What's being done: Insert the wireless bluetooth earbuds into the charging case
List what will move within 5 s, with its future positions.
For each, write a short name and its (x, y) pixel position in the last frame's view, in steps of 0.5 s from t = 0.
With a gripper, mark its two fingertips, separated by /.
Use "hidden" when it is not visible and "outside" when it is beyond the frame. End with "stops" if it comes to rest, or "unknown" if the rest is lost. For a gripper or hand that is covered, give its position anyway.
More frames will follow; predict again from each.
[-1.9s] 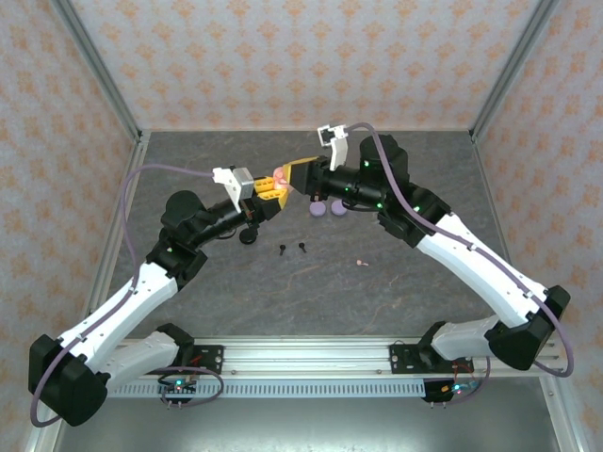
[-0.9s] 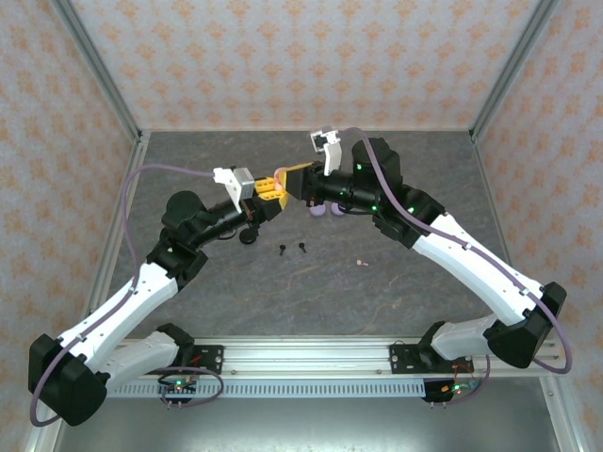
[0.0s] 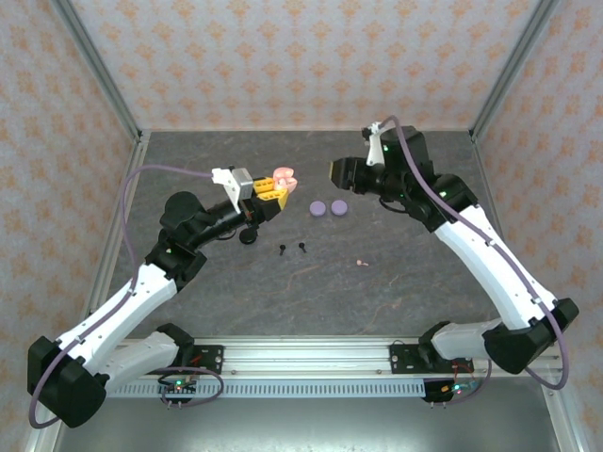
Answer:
pink charging case: (285, 181) (285, 181) (285, 182) (285, 183) (285, 184) (285, 185) (286, 185) (286, 185) (294, 182) (304, 179) (306, 180)
pink earbud: (282, 183) (282, 184) (282, 184) (282, 185) (283, 186) (283, 187) (283, 187) (284, 187) (293, 184) (302, 181) (303, 181)
pink earbud: (362, 263) (362, 263) (361, 264) (361, 265) (361, 265) (361, 265) (360, 265) hidden hidden (307, 169) (306, 172)
robot's left gripper: (283, 185)/(286, 189) (283, 185)/(286, 190) (283, 187)/(287, 191) (284, 187)/(287, 192) (284, 188)/(287, 192) (284, 189)/(287, 194) (284, 190)/(287, 194) (284, 189)/(287, 194) (296, 187)/(299, 192) (304, 183)/(307, 187) (305, 183)/(307, 188)
robot's right gripper: (333, 169)/(350, 170) (352, 246)/(365, 245) (351, 258)/(364, 257) (352, 266)/(365, 264) (352, 266)/(364, 265) (353, 264)/(364, 261) (353, 264)/(359, 263) (348, 236)/(354, 236) (327, 169)/(332, 172) (307, 159)/(311, 162) (307, 164)/(310, 167)

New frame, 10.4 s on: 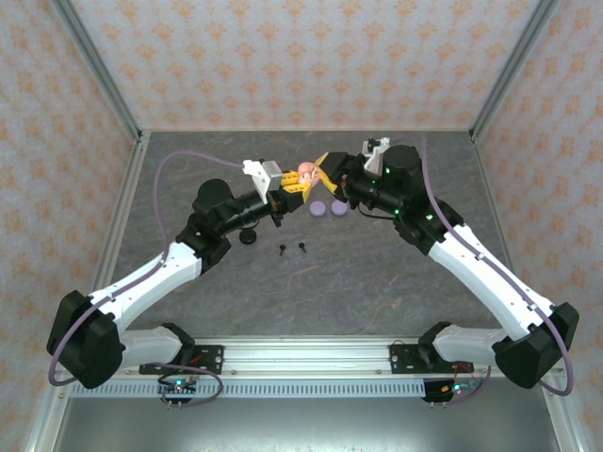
pink charging case: (308, 174) (307, 173) (297, 178) (291, 182) (288, 184) (288, 185) (288, 187) (288, 186) (288, 175) (297, 156) (298, 156)
pink earbud: (305, 176) (305, 176) (296, 180) (290, 184) (287, 186) (287, 187) (287, 189) (287, 188) (286, 177) (295, 158) (296, 158)
pink earbud: (314, 172) (330, 220) (371, 256) (381, 262) (381, 262) (381, 262) (380, 262) (374, 254) (351, 196) (320, 142) (302, 151)
robot's left gripper: (307, 179)/(310, 183) (306, 177)/(309, 182) (296, 178)/(299, 183) (287, 187)/(291, 191) (287, 188)/(291, 192) (287, 190)/(291, 194) (287, 191)/(291, 195) (287, 191)/(290, 195) (287, 180)/(291, 184) (296, 161)/(300, 165) (297, 161)/(301, 165)
robot's right gripper: (316, 163)/(320, 172) (320, 170)/(325, 179) (340, 178)/(350, 188) (371, 240)/(385, 243) (377, 262)/(387, 261) (375, 262)/(384, 261) (376, 259)/(385, 258) (377, 259)/(381, 259) (354, 189)/(357, 191) (325, 133)/(327, 135) (305, 142)/(307, 143)

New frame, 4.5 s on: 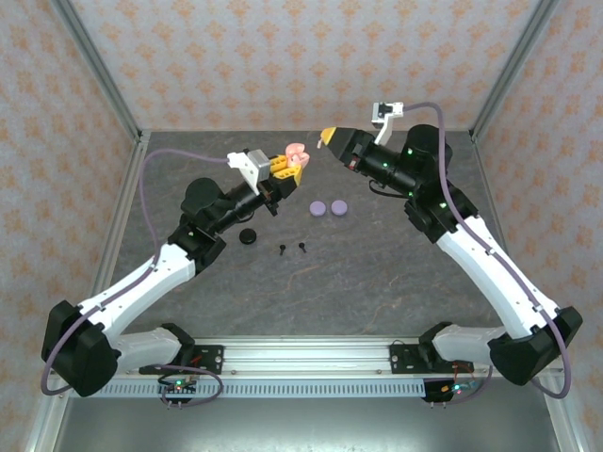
pink earbud: (320, 142) (302, 151) (305, 152) (305, 154) (304, 156) (302, 157) (302, 159) (302, 159) (302, 158) hidden hidden
robot's right gripper: (324, 133)/(327, 135) (305, 142)/(307, 143) (308, 143)/(310, 144) (308, 144)/(310, 146) (304, 150)/(308, 152) (302, 148)/(309, 152) (300, 150)/(309, 154) (305, 156)/(315, 160) (315, 143)/(326, 150) (297, 148)/(303, 155) (298, 148)/(302, 152)

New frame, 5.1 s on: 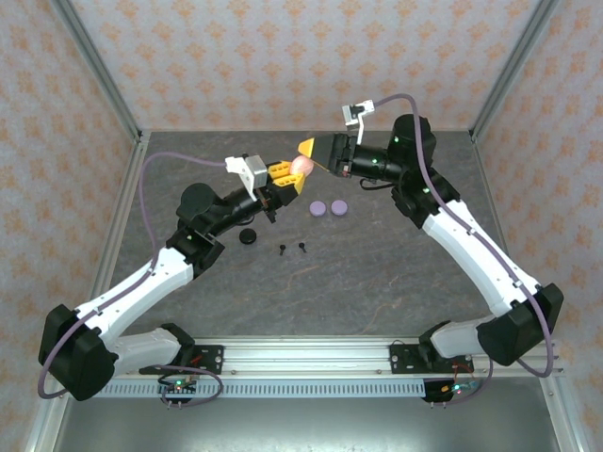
pink charging case: (301, 168) (299, 181) (298, 189) (297, 211) (297, 212) hidden (297, 212) hidden hidden hidden hidden
robot's left gripper: (299, 168)/(303, 173) (298, 175)/(302, 179) (290, 206)/(294, 207) (293, 209)/(297, 209) (283, 212)/(296, 207) (229, 176)/(245, 168) (178, 213)/(191, 198) (179, 222)/(193, 207) stops
robot's right gripper: (300, 149)/(303, 152) (328, 152)/(344, 156) (368, 183)/(399, 194) (365, 187)/(395, 199) (355, 193)/(387, 203) (300, 215)/(331, 210) (242, 231)/(262, 218) (228, 240)/(245, 228) (236, 248)/(252, 235) (239, 253)/(254, 237) (240, 252)/(254, 230)

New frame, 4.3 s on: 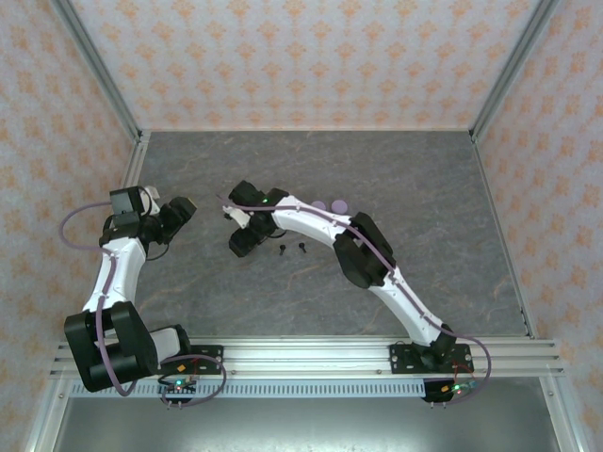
robot's left gripper: (180, 224)/(193, 209) (180, 225)/(193, 209) (180, 227)/(194, 211) (181, 227)/(194, 212) (189, 218)/(201, 204) (223, 210)/(233, 202) (243, 217)/(252, 212) (270, 226)/(279, 223) (277, 231)/(285, 230) (282, 232)/(285, 232) (273, 227)/(275, 229)
robot's right gripper: (238, 252)/(254, 238) (240, 253)/(255, 232) (240, 252)/(252, 231) (244, 253)/(249, 241) (259, 239)/(266, 228) (275, 230)/(283, 218) (285, 229)/(293, 216) (286, 232)/(293, 218) (283, 235)/(289, 221) (281, 235)/(287, 221) (301, 242)/(315, 211)

